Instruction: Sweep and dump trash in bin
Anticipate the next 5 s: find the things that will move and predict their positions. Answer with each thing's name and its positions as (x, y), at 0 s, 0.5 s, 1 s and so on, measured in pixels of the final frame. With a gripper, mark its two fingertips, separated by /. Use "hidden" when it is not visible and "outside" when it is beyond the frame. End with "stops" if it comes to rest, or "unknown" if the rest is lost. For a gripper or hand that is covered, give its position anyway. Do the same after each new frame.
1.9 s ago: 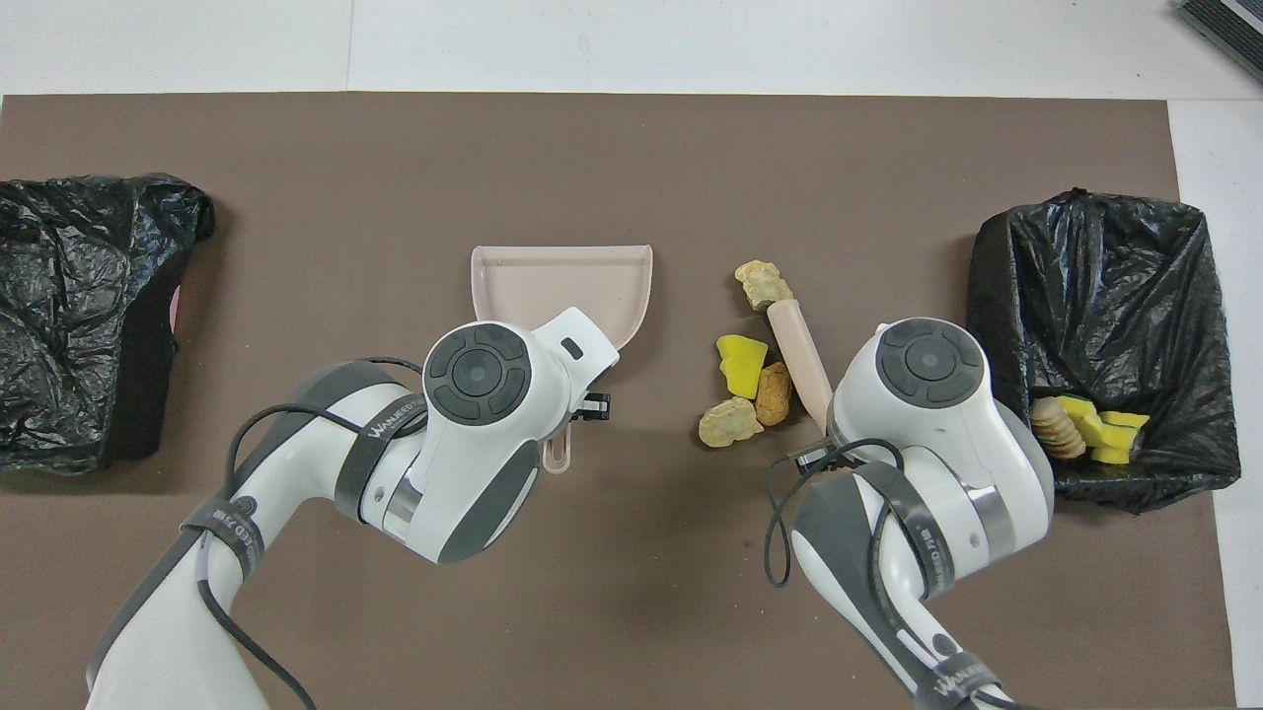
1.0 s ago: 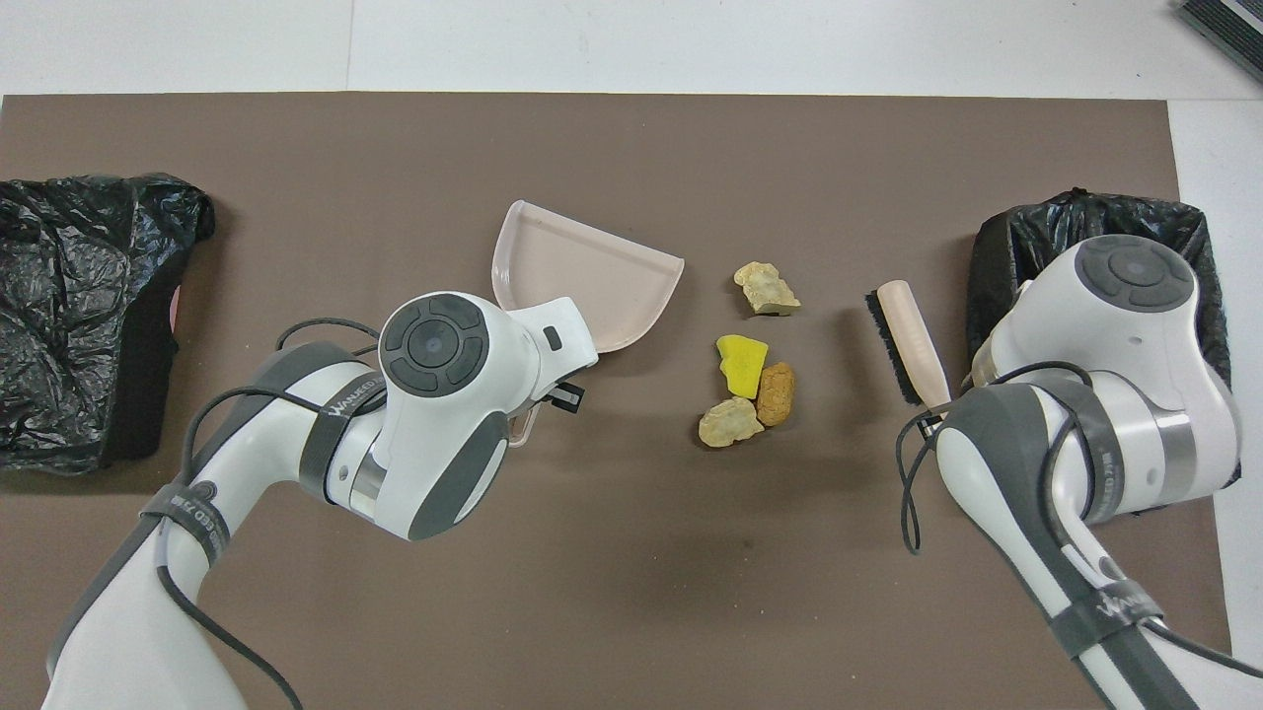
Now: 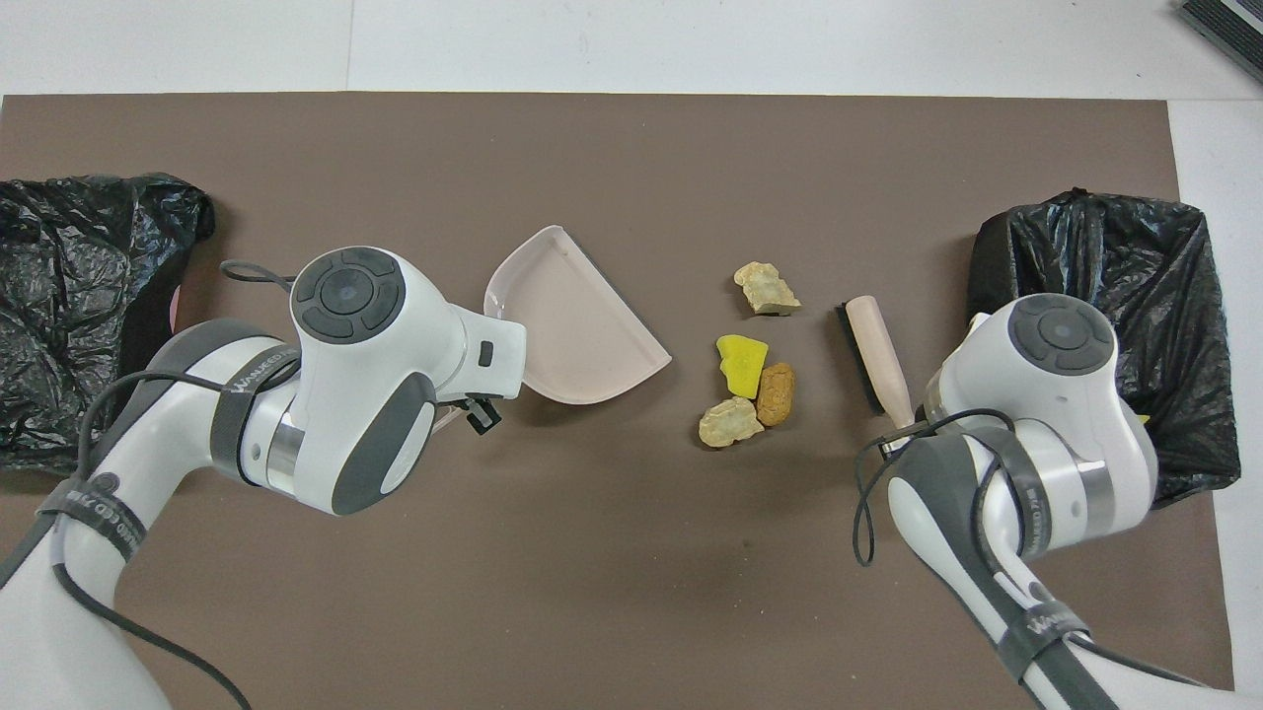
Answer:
beige dustpan: (556, 335) (553, 352) (548, 365) (547, 369) (546, 369) (543, 367) (543, 365) (543, 363) (542, 360) (535, 354) (535, 353)
beige hand brush: (898, 400) (834, 412) (745, 424) (676, 432) (638, 429) (751, 414) (808, 391) (868, 369) (890, 355) (752, 359) (652, 382)
yellow sponge scrap: (742, 363) (742, 363) (674, 355) (599, 314) (584, 315) (580, 312) (580, 311) (578, 307) (576, 303) stops
brown nugget: (774, 392) (774, 392) (703, 391) (635, 365) (572, 367) (570, 363) (568, 362) (568, 359) (566, 356) stops
pale flat nugget: (728, 422) (728, 422) (682, 436) (643, 421) (582, 428) (586, 416) (586, 414) (586, 412) (586, 408) stops
croissant piece: (766, 288) (766, 288) (749, 284) (742, 282) (742, 282) (742, 282) (742, 282) (742, 282) (737, 284) (678, 313) (615, 340)
robot's left gripper: (478, 399)/(463, 380) (455, 399)/(448, 376) (449, 399)/(444, 374) (447, 402)/(442, 378) (446, 403)/(442, 379) (442, 401)/(437, 377) (441, 399)/(436, 375) (441, 397)/(436, 373) stops
robot's right gripper: (933, 445)/(913, 451) (852, 460)/(832, 463) (765, 477)/(745, 477) (648, 486)/(628, 485) (640, 489)/(619, 487) (753, 479)/(731, 480) (845, 461)/(823, 465) (923, 422)/(902, 430) (907, 385)/(888, 393) (781, 398)/(762, 405) (667, 440)/(648, 446)

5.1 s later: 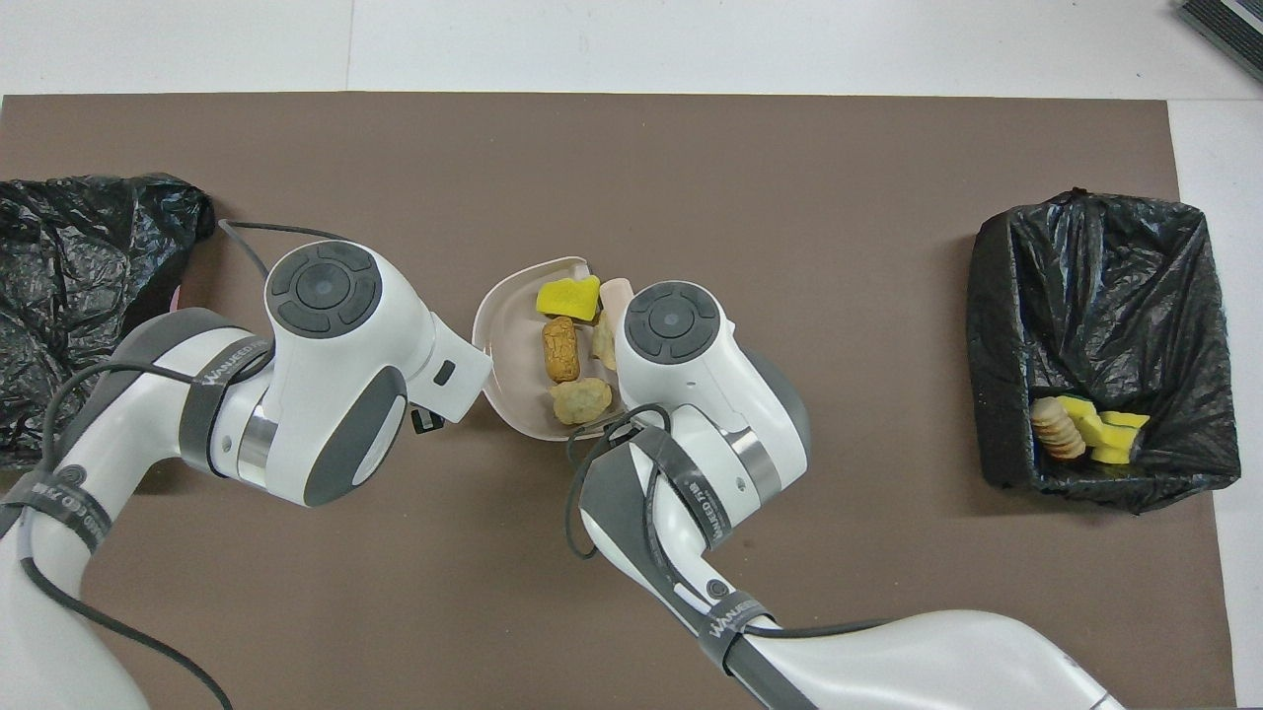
beige dustpan: (535, 353) (523, 353) (525, 353) (527, 357) (529, 367) (529, 369) (529, 369) (528, 369) (526, 369) (518, 369) (480, 358)
beige hand brush: (641, 385) (597, 433) (673, 429) (693, 466) (678, 529) (676, 539) (685, 499) (643, 436) (599, 456) (628, 465) (615, 518)
yellow sponge scrap: (568, 298) (522, 315) (521, 316) (524, 319) (529, 326) (529, 328) (529, 329) (529, 329) (528, 329) (523, 329) (488, 315)
brown nugget: (560, 349) (497, 357) (495, 357) (496, 358) (497, 364) (497, 366) (498, 367) (499, 367) (497, 367) (491, 366) (453, 353)
pale flat nugget: (580, 400) (538, 410) (541, 407) (540, 412) (536, 419) (536, 421) (537, 422) (536, 422) (534, 423) (527, 423) (486, 411)
croissant piece: (608, 343) (554, 372) (606, 369) (635, 371) (639, 373) (639, 373) (636, 369) (607, 365) (547, 379) (543, 378) (506, 366)
robot's left gripper: (434, 392)/(428, 368) (425, 392)/(419, 368) (426, 392)/(420, 369) (425, 392)/(420, 368) (423, 392)/(421, 367) (423, 392)/(421, 368) (423, 393)/(421, 369) (423, 394)/(421, 369) (422, 395)/(420, 371) (413, 392)/(411, 368) (352, 372)/(352, 347)
robot's right gripper: (656, 448)/(637, 455) (624, 492)/(604, 497) (710, 496)/(687, 500) (731, 536)/(708, 539) (714, 609)/(691, 610) (689, 628)/(667, 628) (702, 526)/(682, 527) (647, 494)/(627, 496) (620, 517)/(599, 520) (673, 544)/(650, 547) (628, 604)/(605, 607)

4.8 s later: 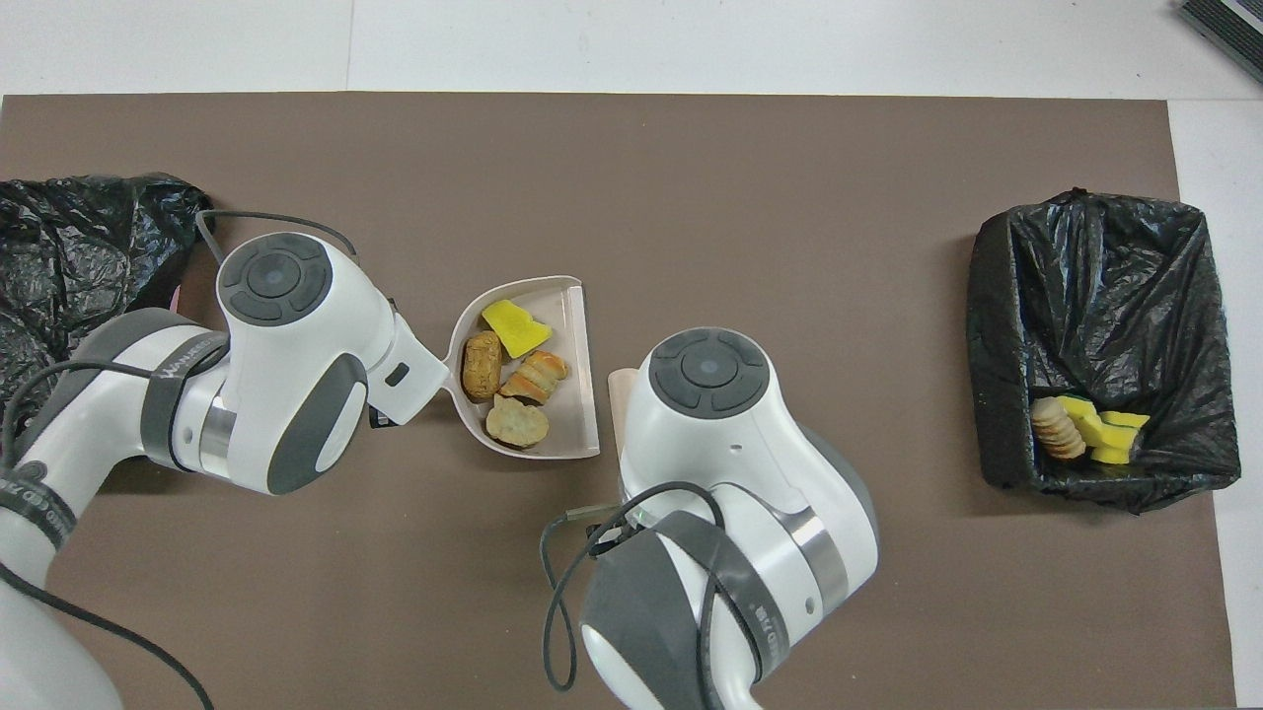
beige dustpan: (509, 369) (421, 334) (362, 332) (228, 333) (71, 342) (2, 352) (0, 351) (0, 335) hidden hidden hidden
beige hand brush: (634, 483) (578, 591) (573, 601) stops
yellow sponge scrap: (515, 327) (430, 289) (375, 285) (248, 283) (88, 294) (7, 309) (4, 307) (35, 289) (23, 286) stops
brown nugget: (481, 365) (393, 328) (336, 326) (203, 329) hidden hidden hidden (4, 325) (19, 322) (32, 319) (32, 319)
pale flat nugget: (515, 422) (427, 389) (370, 389) (240, 396) (79, 407) (3, 418) (0, 414) (2, 396) (12, 386) (20, 379) (20, 379)
croissant piece: (533, 377) (450, 342) (396, 340) (271, 342) (110, 352) (15, 358) (7, 357) (40, 359) (65, 376) (85, 389) (85, 389)
robot's left gripper: (372, 380)/(372, 355) (305, 351)/(305, 326) (187, 337)/(187, 310) (15, 360)/(17, 331) outside outside outside outside outside outside outside
robot's right gripper: (647, 581)/(623, 584) (602, 656)/(579, 658) (599, 683)/(578, 684) (618, 662)/(558, 665) (674, 579)/(590, 590) (808, 487)/(719, 507) (976, 387)/(883, 412) (1160, 342)/(1055, 355) (1229, 343)/(1120, 344) (1204, 341)/(1092, 344) (1204, 342)/(1092, 345)

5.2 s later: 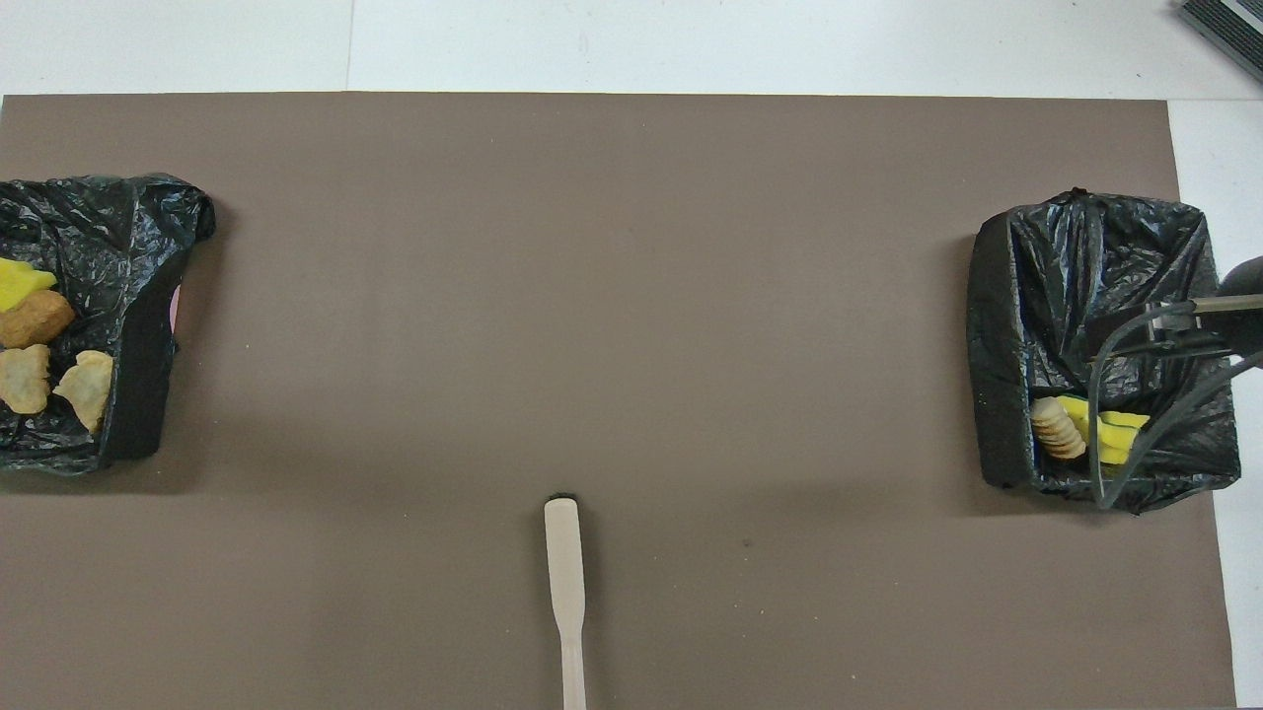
beige dustpan: hidden hidden (10, 265) (95, 240) (265, 245) (354, 247) (439, 255) (509, 264) (526, 266) (545, 287) (568, 313)
robot's left gripper: outside outside outside outside (167, 287)/(146, 258) (332, 301)/(303, 285) (413, 304)/(384, 297) (498, 312)/(472, 309) (519, 339)/(494, 337) (554, 366)/(529, 365) (576, 391)/(545, 391)

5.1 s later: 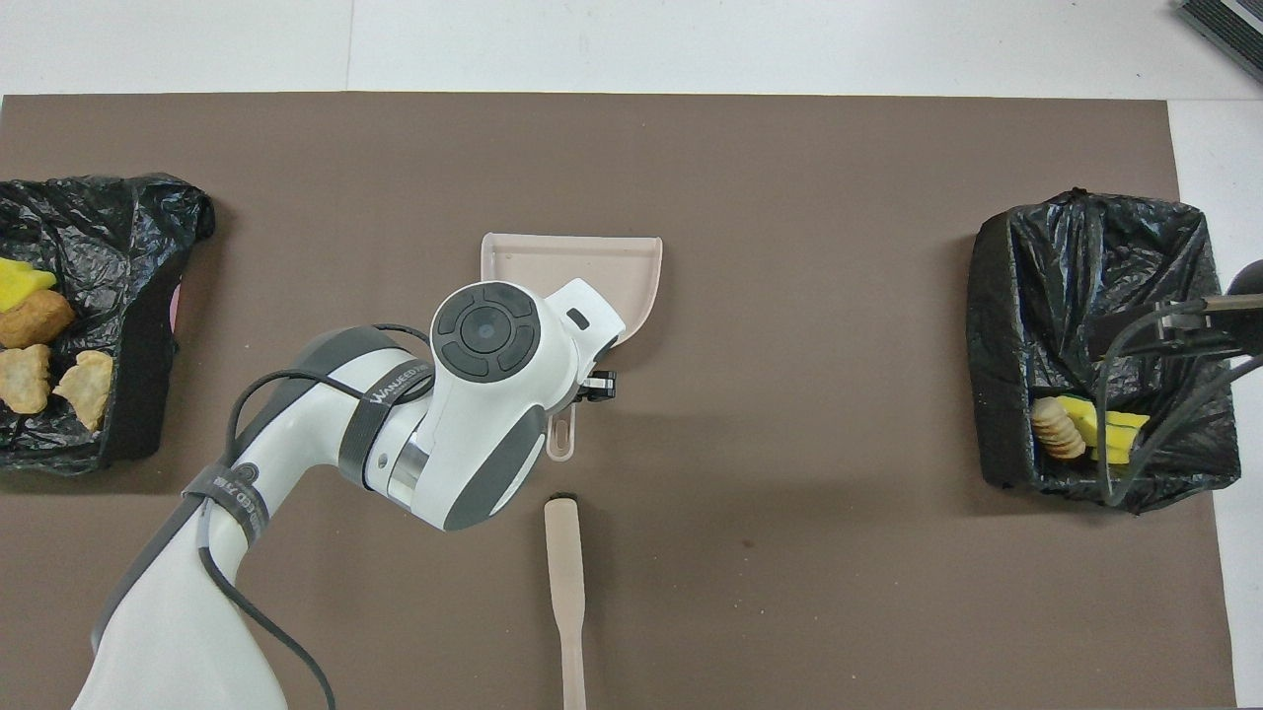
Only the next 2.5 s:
robot's left gripper: (579, 392)/(541, 391) (579, 380)/(505, 381) (496, 330)/(420, 337) (407, 313)/(326, 314) (281, 328)/(183, 324) (212, 354)/(103, 349)

